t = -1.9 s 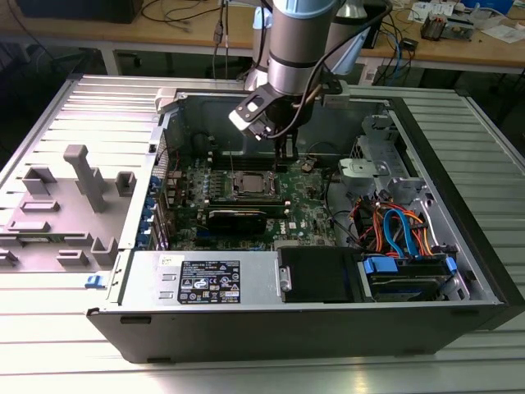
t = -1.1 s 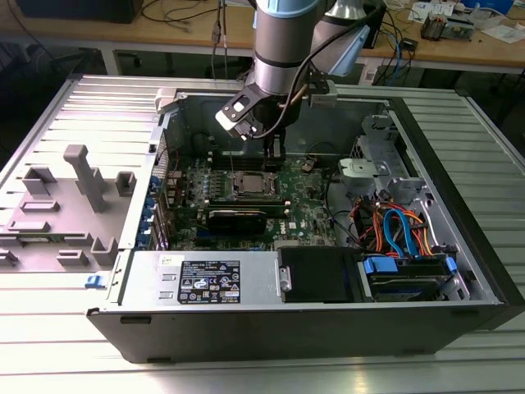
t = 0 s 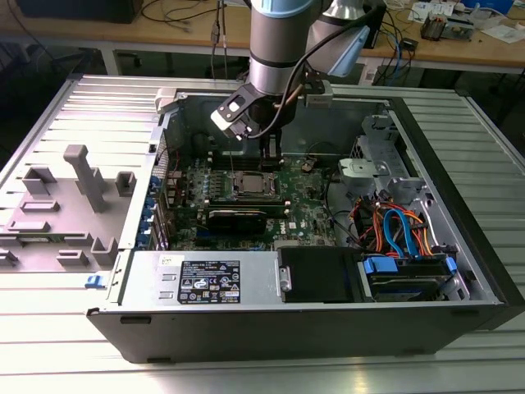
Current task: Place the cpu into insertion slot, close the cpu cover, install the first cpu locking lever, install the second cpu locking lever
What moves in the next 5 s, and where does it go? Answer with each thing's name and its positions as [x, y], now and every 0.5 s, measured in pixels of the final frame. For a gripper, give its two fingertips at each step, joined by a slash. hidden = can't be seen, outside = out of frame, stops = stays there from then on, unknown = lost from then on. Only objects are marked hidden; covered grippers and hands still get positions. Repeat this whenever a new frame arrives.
metal cpu locking lever: [270, 182] [270, 182] [269, 182] [268, 182] [267, 182] [266, 183] [263, 184] [261, 186] [259, 188] [258, 190] [256, 192]
gripper: [266, 171]/[266, 170] [266, 171]/[266, 170] [265, 171]/[265, 170] [261, 171]/[261, 170] [257, 171]/[257, 170] [257, 171]/[257, 170] [253, 171]/[253, 170] [247, 171]/[247, 171] [243, 174]/[243, 174] [242, 179]/[242, 179] [241, 183]/[241, 182]

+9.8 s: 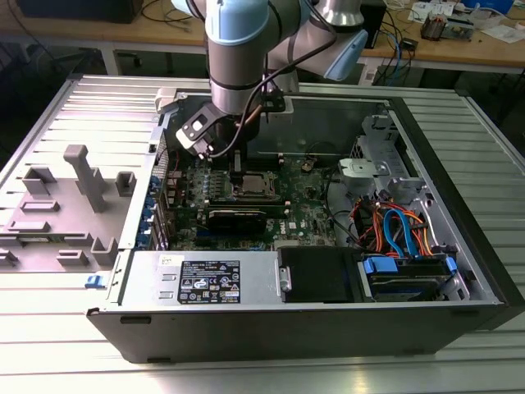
gripper: [237, 181]/[237, 181] [237, 179]/[237, 179] [237, 178]/[237, 178] [246, 178]/[246, 178] [253, 178]/[253, 178] [253, 178]/[253, 178] [253, 178]/[253, 178] [254, 178]/[253, 178] [254, 175]/[254, 175] stops

